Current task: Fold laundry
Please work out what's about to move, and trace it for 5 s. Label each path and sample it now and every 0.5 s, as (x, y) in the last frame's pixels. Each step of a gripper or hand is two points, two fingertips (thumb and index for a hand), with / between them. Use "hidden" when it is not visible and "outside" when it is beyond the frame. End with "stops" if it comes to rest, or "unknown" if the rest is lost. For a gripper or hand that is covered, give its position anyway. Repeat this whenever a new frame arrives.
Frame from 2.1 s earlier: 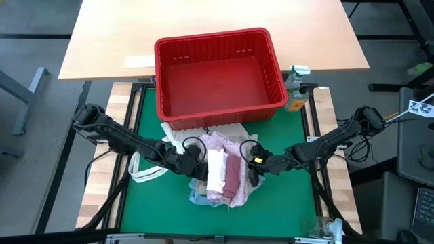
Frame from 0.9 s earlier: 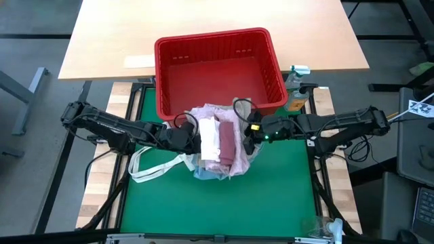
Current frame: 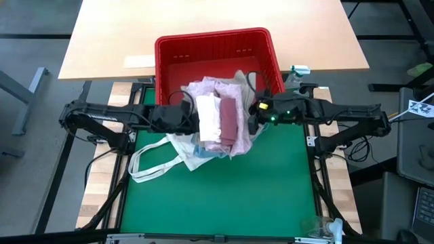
stack of folded laundry: (220, 117) (222, 101) (223, 86) (221, 79) (220, 70) (219, 74) (218, 79) stops
small folded maroon cloth: (229, 121) (230, 104) (232, 87) (230, 75) (229, 66) (224, 73) (220, 79) (218, 83) (212, 83) (214, 83) (217, 84)
small folded white cloth: (209, 118) (211, 100) (214, 82) (213, 68) (212, 60) (209, 68) (207, 77) (205, 81) (203, 81) (201, 83) (200, 86)
human hand on the right: outside outside outside outside outside outside outside outside (239, 239)/(254, 238) (249, 227)/(265, 225) (256, 224)/(272, 220)
robot's left gripper: (211, 124)/(211, 124) (211, 110)/(211, 110) (210, 92)/(210, 92) (207, 82)/(207, 82) (206, 75)/(206, 75) (205, 78)/(205, 78) (193, 86)/(193, 86) (189, 85)/(190, 85) (186, 83)/(190, 82) (184, 73)/(188, 73) (183, 65)/(186, 65)
robot's right gripper: (233, 117)/(234, 116) (234, 102)/(235, 101) (233, 89)/(234, 89) (231, 79)/(232, 78) (230, 68)/(231, 68) (229, 70)/(230, 70) (231, 75)/(231, 75) (232, 74)/(233, 74) (232, 72)/(235, 72) (238, 66)/(243, 66) (245, 50)/(250, 50)

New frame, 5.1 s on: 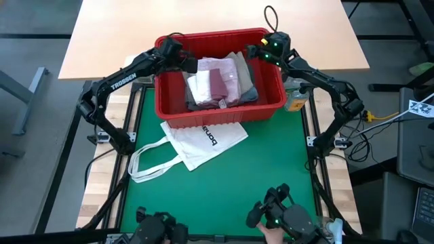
human hand on the right: (258, 224)/(273, 220) (246, 230)/(260, 227) (239, 233)/(253, 231) (239, 232)/(254, 230) (239, 232)/(254, 230) (239, 232)/(254, 230) outside outside outside outside (238, 226)/(252, 224)
robot's left gripper: (187, 64)/(189, 64) (198, 80)/(199, 80) (195, 85)/(197, 86) (201, 75)/(203, 75) (217, 74)/(218, 75) (215, 85)/(216, 86) (213, 86)/(214, 86) (211, 73)/(212, 74) (209, 79)/(211, 79) (206, 76)/(208, 76) (214, 84)/(216, 85)
robot's right gripper: (245, 46)/(251, 46) (231, 62)/(235, 60) (226, 74)/(232, 71) (227, 71)/(232, 68) (227, 70)/(232, 68) (227, 70)/(232, 68) (227, 70)/(232, 68) (223, 67)/(227, 64) (218, 80)/(223, 76) (218, 79)/(223, 76) (224, 65)/(229, 61)

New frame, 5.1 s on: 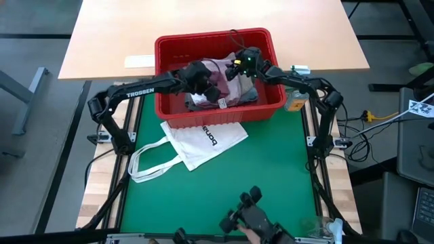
human hand on the right: (238, 226)/(252, 224) (249, 232)/(262, 230) outside outside outside outside outside outside outside outside outside
robot's left gripper: (215, 88)/(216, 89) (213, 92)/(214, 93) (201, 79)/(202, 80) (166, 87)/(167, 89) (166, 110)/(167, 111) (164, 118)/(164, 120) (171, 125)/(171, 127) stops
robot's right gripper: (226, 64)/(231, 61) (230, 65)/(236, 62) (245, 50)/(250, 45) (287, 50)/(290, 46) (303, 89)/(304, 87) (291, 116)/(291, 116) (278, 120)/(278, 120) (275, 126)/(275, 125) (270, 132)/(270, 132) (268, 138)/(268, 138) (270, 136)/(270, 136)

